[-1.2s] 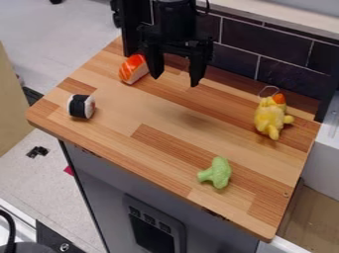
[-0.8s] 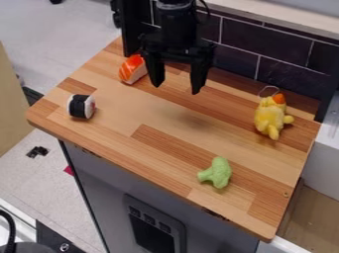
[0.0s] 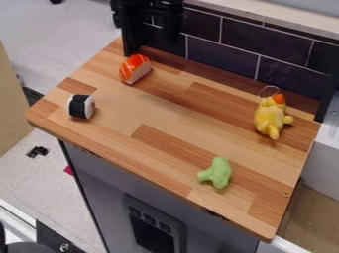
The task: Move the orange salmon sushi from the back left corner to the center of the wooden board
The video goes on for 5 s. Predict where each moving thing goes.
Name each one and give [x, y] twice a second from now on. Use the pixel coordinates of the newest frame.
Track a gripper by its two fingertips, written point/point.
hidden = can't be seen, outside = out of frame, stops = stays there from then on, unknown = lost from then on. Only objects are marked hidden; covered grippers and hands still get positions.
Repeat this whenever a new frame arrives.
orange salmon sushi: [135, 69] [135, 69] [135, 69] [135, 69] [135, 69] [132, 70] [130, 69] [146, 59] [172, 43] [173, 67] [175, 90]
black robot gripper: [135, 38]/[169, 45] [108, 45]/[141, 52] [110, 49]/[141, 56] [114, 59]/[144, 66] [118, 73]/[147, 79] [118, 73]/[144, 79] [119, 72]/[142, 79] [135, 62]/[160, 69] [160, 46]/[187, 54] [162, 69]/[188, 77] [164, 93]/[189, 101]

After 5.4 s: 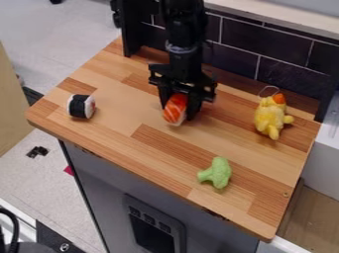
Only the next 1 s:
black robot gripper: [165, 111]/[190, 119] [162, 101]/[192, 109] [159, 92]/[194, 99]

